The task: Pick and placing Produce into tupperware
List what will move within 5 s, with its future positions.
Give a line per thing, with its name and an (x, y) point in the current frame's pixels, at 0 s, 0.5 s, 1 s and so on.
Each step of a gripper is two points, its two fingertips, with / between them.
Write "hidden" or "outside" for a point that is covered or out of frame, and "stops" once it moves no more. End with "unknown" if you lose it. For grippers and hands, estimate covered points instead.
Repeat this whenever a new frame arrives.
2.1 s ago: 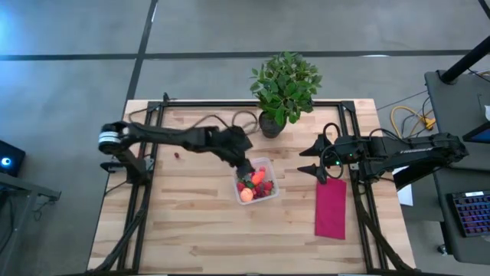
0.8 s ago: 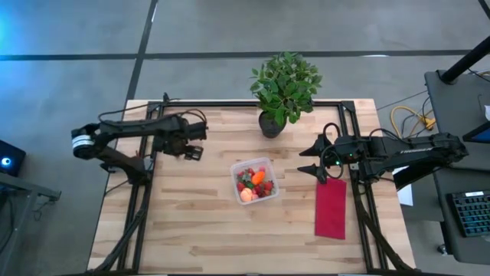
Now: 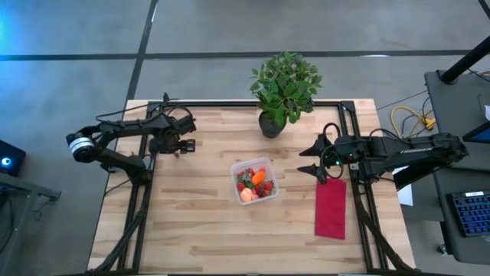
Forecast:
dark red grape: (177, 155) (177, 155) (177, 155) (177, 155) (183, 156) (209, 156) (235, 157) (256, 170) (264, 173) stops
robot's left gripper: (174, 152)/(182, 152) (175, 152)/(183, 152) (176, 154)/(183, 153) (177, 156)/(182, 155) (176, 156)/(181, 155) (181, 156)/(183, 156) (234, 153)/(235, 154) (254, 170)/(255, 171) (259, 167)/(262, 171) (258, 155)/(259, 159) (228, 154)/(229, 163)

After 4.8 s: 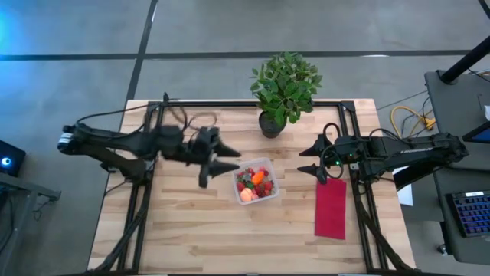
robot's left gripper: (240, 152)/(239, 162) (221, 164)/(218, 173) (198, 154)/(195, 163) (173, 149)/(170, 159) (184, 159)/(180, 169) (191, 149)/(190, 158) stops
robot's right gripper: (297, 168)/(299, 155) (297, 168)/(299, 155) (297, 168)/(299, 155) (297, 168)/(299, 155) (297, 168)/(299, 155) (297, 168)/(299, 155) (297, 169)/(299, 155) (298, 169)/(299, 155) (301, 167)/(300, 153) (323, 157)/(321, 143) (329, 159)/(327, 144)

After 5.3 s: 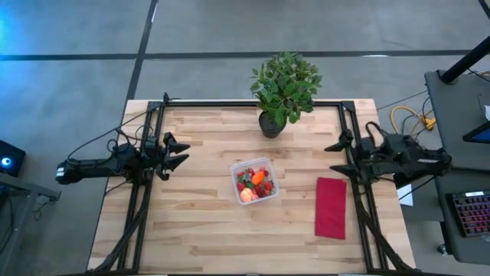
robot's right gripper: (329, 165)/(324, 149) (317, 171)/(312, 157) (314, 174)/(310, 160) (313, 176)/(308, 162) (313, 175)/(308, 162) (313, 176)/(309, 161) (310, 167)/(309, 154) stops

